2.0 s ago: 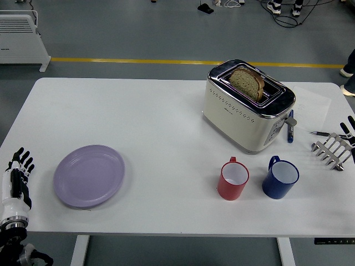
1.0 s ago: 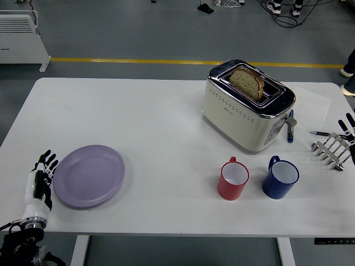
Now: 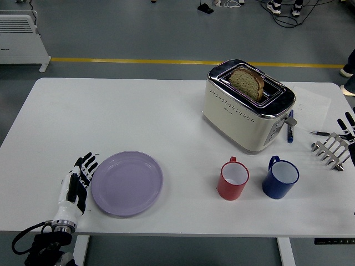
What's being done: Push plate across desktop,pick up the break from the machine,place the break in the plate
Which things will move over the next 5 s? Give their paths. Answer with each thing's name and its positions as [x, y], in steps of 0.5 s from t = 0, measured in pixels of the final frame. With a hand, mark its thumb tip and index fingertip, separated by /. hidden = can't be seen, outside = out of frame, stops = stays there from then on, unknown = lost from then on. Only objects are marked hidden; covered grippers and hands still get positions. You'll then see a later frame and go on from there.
purple plate: [127, 183] [141, 188] [160, 196] [166, 200] stops
left robot hand: [80, 159]/[90, 154] [94, 156]/[106, 152] [114, 157]/[128, 154] [119, 155]/[133, 153] [88, 143]/[102, 138] [35, 121]/[51, 114] [26, 122]/[43, 115] [28, 126]/[44, 120] [31, 131]/[47, 124] stops
right robot hand: outside outside outside [354, 115]/[354, 104] [347, 101]/[348, 87] [307, 65]/[310, 39] [257, 69]/[256, 37] [235, 74]/[233, 42] [237, 83]/[240, 54] [245, 84]/[250, 63] [246, 83]/[250, 67]

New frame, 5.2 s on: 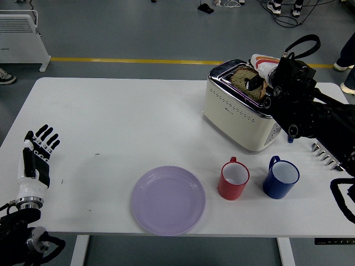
slice of bread: [247, 90] [242, 68] [237, 43] [176, 132] [173, 171] [173, 182] [172, 182] [171, 184] stops
left robot hand: [30, 132]/[47, 126] [28, 132]/[45, 126] [25, 132]/[41, 126] [28, 135]/[44, 129] [26, 137]/[42, 131] [24, 137]/[39, 130] [22, 135]/[38, 129] [20, 134]/[37, 128] [13, 132]/[30, 126] [3, 135]/[15, 128] [0, 136]/[5, 129]
right robot hand: [246, 83]/[250, 69] [237, 58]/[240, 43] [240, 29]/[243, 12] [175, 117]/[175, 101] [169, 157]/[170, 142] [169, 169]/[169, 153] [164, 169]/[159, 147] [148, 154]/[141, 124] [177, 80]/[172, 49] [294, 32]/[289, 10] [354, 66]/[348, 52]

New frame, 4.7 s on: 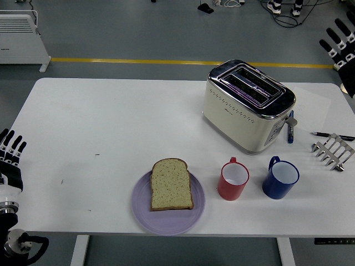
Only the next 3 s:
left robot hand: [0, 136]/[7, 130] [0, 135]/[3, 129] [0, 134]/[6, 127] [0, 133]/[8, 126] [1, 134]/[16, 128] [6, 135]/[25, 129] [4, 134]/[24, 128]
right robot hand: [354, 29]/[349, 12] [354, 90]/[347, 79] [354, 101]/[353, 91] [354, 105]/[354, 96] [354, 106]/[354, 96] [354, 110]/[354, 100] [354, 111]/[354, 101]

